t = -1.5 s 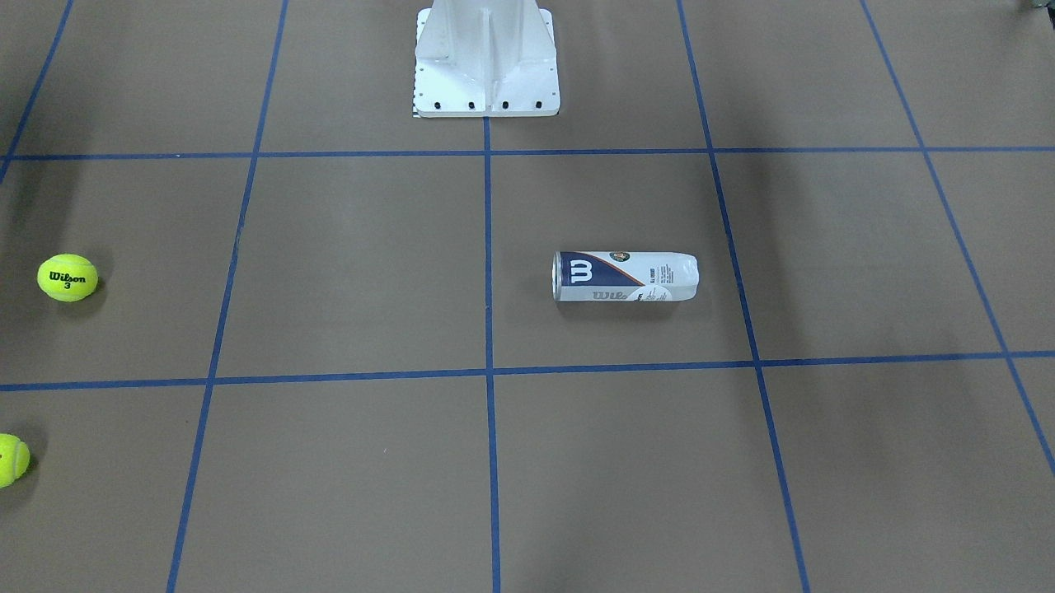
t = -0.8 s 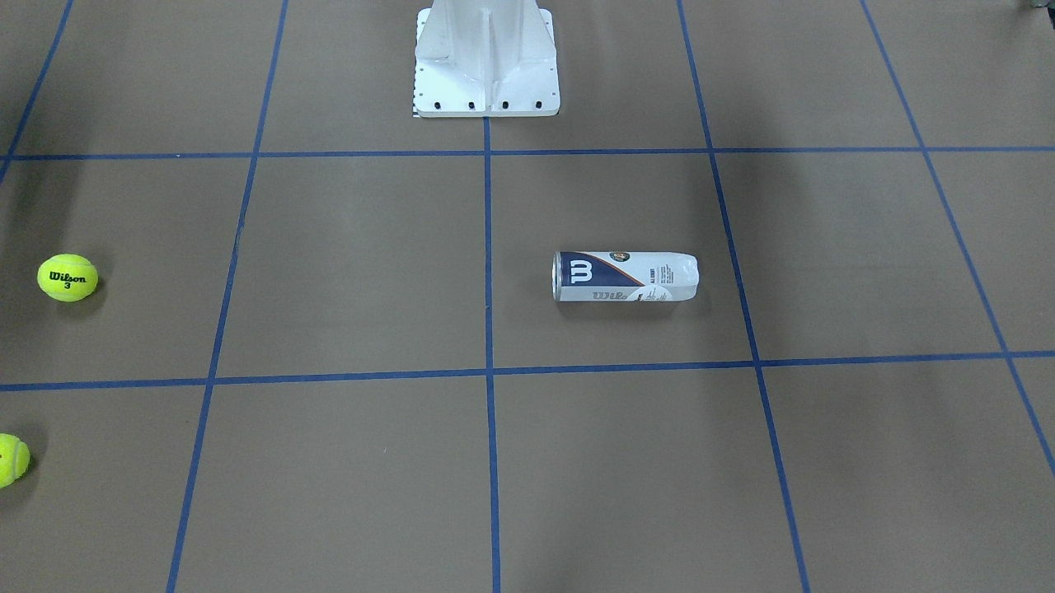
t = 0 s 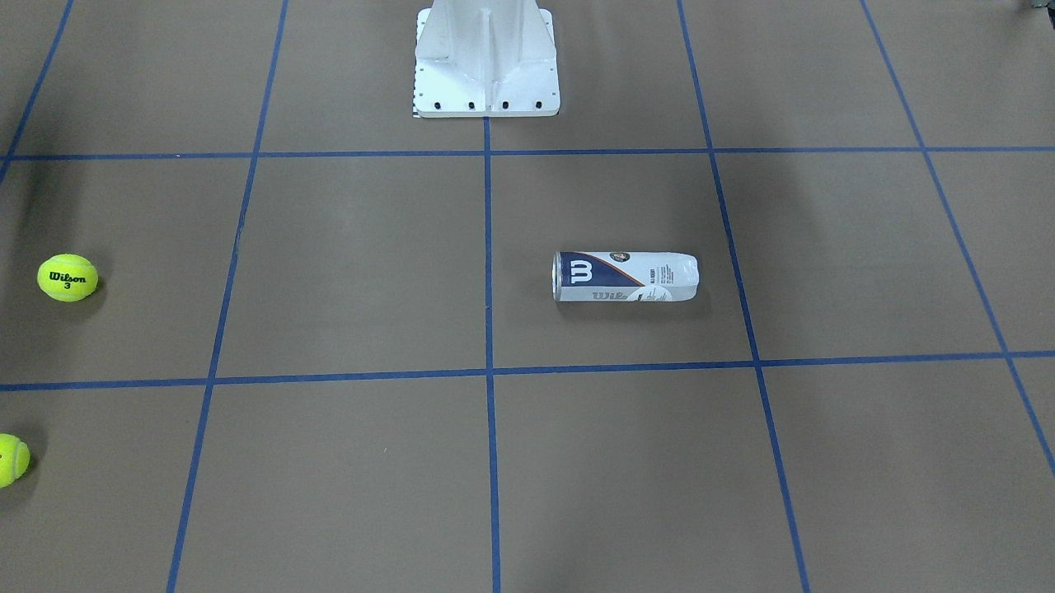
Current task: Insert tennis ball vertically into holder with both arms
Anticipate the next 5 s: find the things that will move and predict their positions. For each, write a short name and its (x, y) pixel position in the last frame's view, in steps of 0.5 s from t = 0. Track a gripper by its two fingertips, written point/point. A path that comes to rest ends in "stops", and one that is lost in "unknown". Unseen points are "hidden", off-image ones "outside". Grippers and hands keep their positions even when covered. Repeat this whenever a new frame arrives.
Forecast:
robot's left gripper: outside outside outside (1010, 311)/(931, 262) (834, 309)/(777, 250) (692, 287)/(658, 227) (621, 280)/(600, 225) (588, 284)/(577, 236) (574, 288)/(566, 243) (572, 292)/(564, 248) (565, 302)/(559, 259)

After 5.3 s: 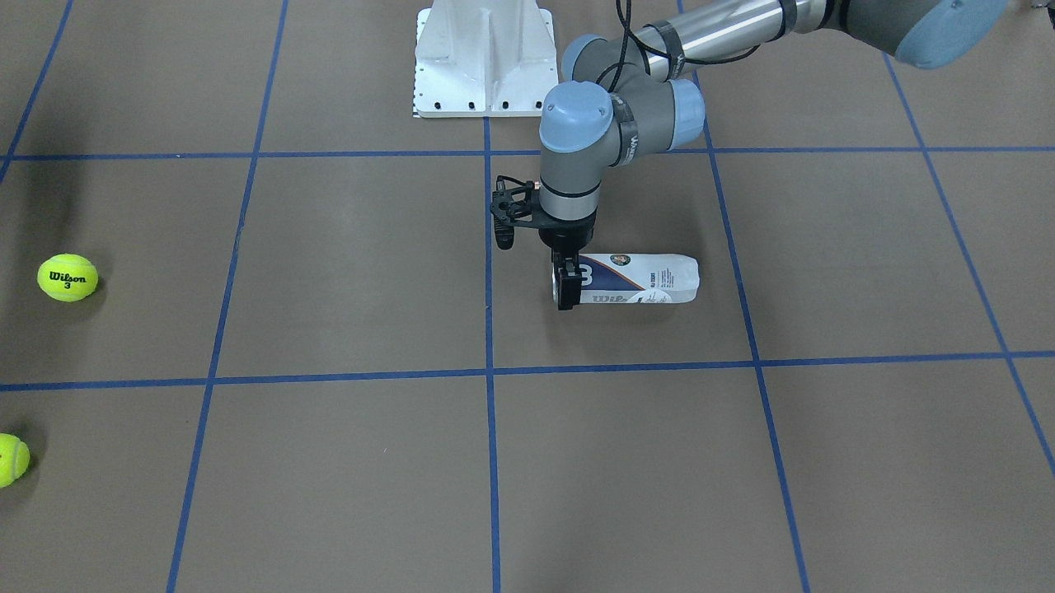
Wilson tennis ball can: (625, 278) (622, 277) (618, 276) (603, 268) (566, 255) (510, 246) (460, 239) (463, 253) (469, 255) (475, 256) (478, 257)
robot's left gripper: (565, 308)/(559, 265) (565, 309)/(559, 268) (562, 307)/(557, 271) (539, 293)/(534, 256) (495, 268)/(487, 227) (442, 238)/(428, 192) (429, 247)/(410, 195) (450, 260)/(426, 206) (470, 261)/(446, 207) stops

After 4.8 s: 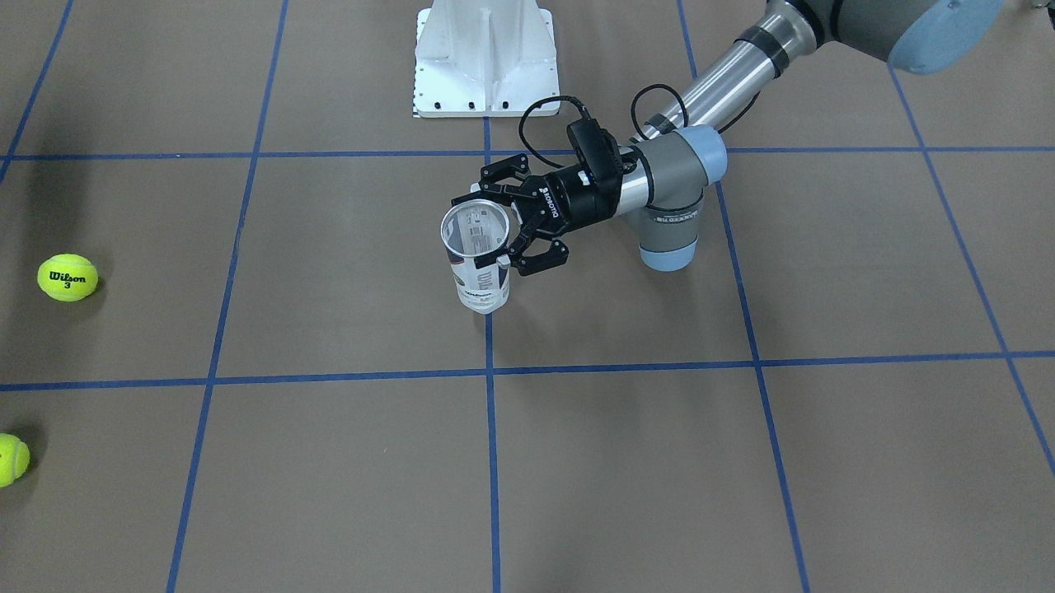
yellow Wilson tennis ball: (68, 277) (68, 277) (68, 277) (68, 277) (68, 277) (68, 277) (68, 277) (71, 275) (93, 267) (114, 265) (140, 260)
robot's right gripper: outside outside outside (36, 264)/outside (82, 259)/(17, 270) (105, 264)/(41, 272) (102, 271)/(37, 278) (108, 274)/(55, 281) (128, 264)/(83, 274) (143, 265)/(98, 279) (175, 256)/(127, 269)

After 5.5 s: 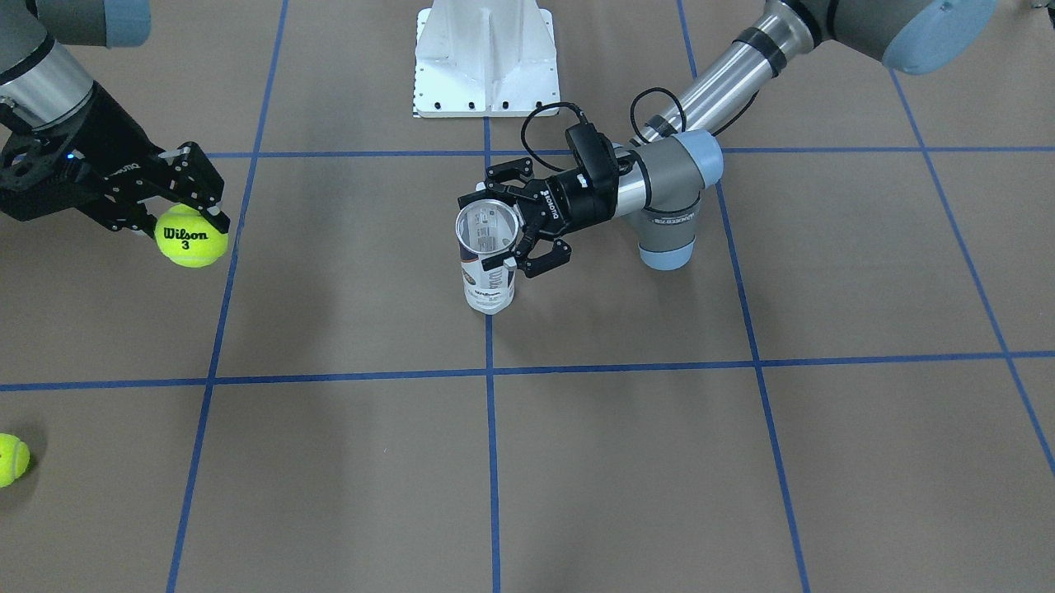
yellow Wilson tennis ball: (191, 236) (267, 210) (342, 184) (414, 182) (478, 208) (480, 215) (483, 228) (487, 253) (491, 277) (493, 289) (494, 290)
robot's right gripper: (229, 230)/(181, 243) (293, 193)/(242, 207) (374, 168)/(320, 179) (453, 188)/(398, 187) (509, 215)/(455, 209) (516, 217)/(463, 211) (525, 208)/(455, 200) (519, 204)/(445, 197) (393, 267)/(315, 270) (209, 334)/(123, 349) (77, 400)/outside

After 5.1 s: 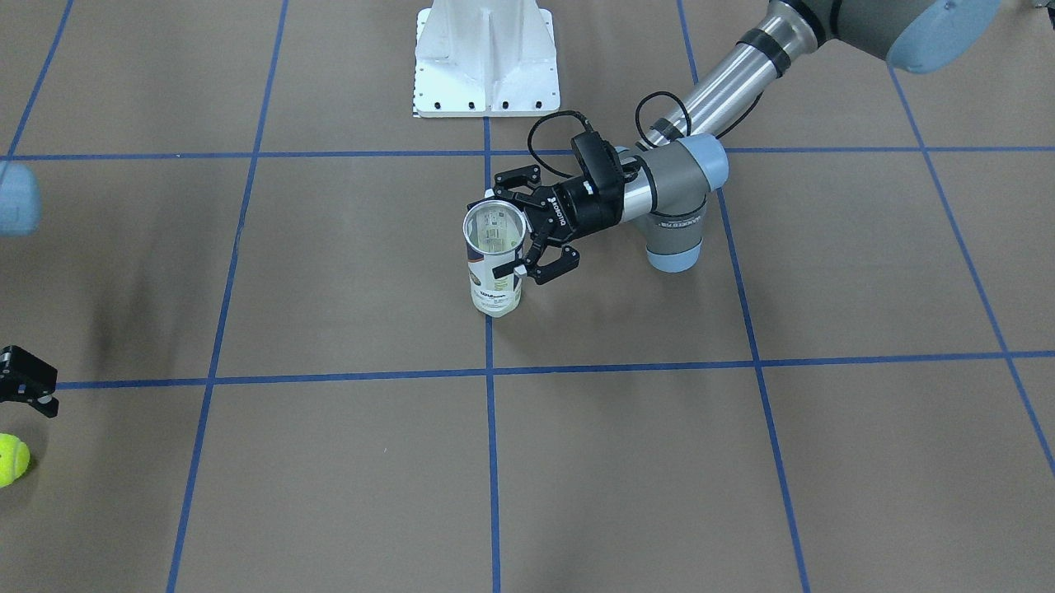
yellow tennis ball: (2, 460) (2, 461) (3, 463) (3, 464) (3, 465) (3, 466) (57, 457) (162, 409) (287, 331) (412, 253) (485, 217)
robot's right gripper: (64, 406)/outside (13, 439)/outside (9, 451)/outside (17, 460)/outside (29, 455)/outside (36, 455)/outside (76, 461)/(20, 476) (217, 425)/(170, 433) (396, 315)/(353, 329) (499, 221)/(456, 241) (511, 210)/(466, 224)

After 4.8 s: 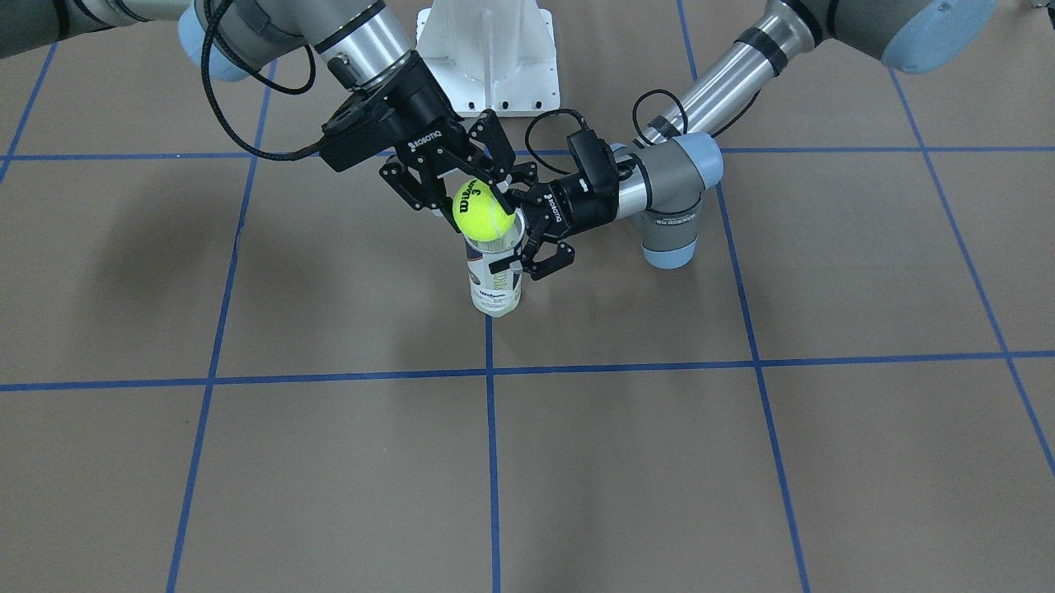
yellow tennis ball: (483, 209) (488, 227) (492, 246) (495, 256) stops
robot's left gripper: (488, 267)/(466, 210) (488, 266)/(466, 210) (487, 266)/(466, 210) (487, 266)/(466, 210) (486, 264)/(464, 207) (492, 262)/(468, 203) (540, 287)/(512, 226) (655, 357)/(613, 296) (867, 419)/(802, 356) (1025, 419)/(950, 364) outside/(1040, 358)
robot's right gripper: (512, 215)/(468, 231) (511, 202)/(465, 214) (515, 197)/(463, 211) (521, 188)/(457, 205) (438, 222)/(365, 234) (226, 309)/(139, 323) (14, 339)/outside outside outside outside outside

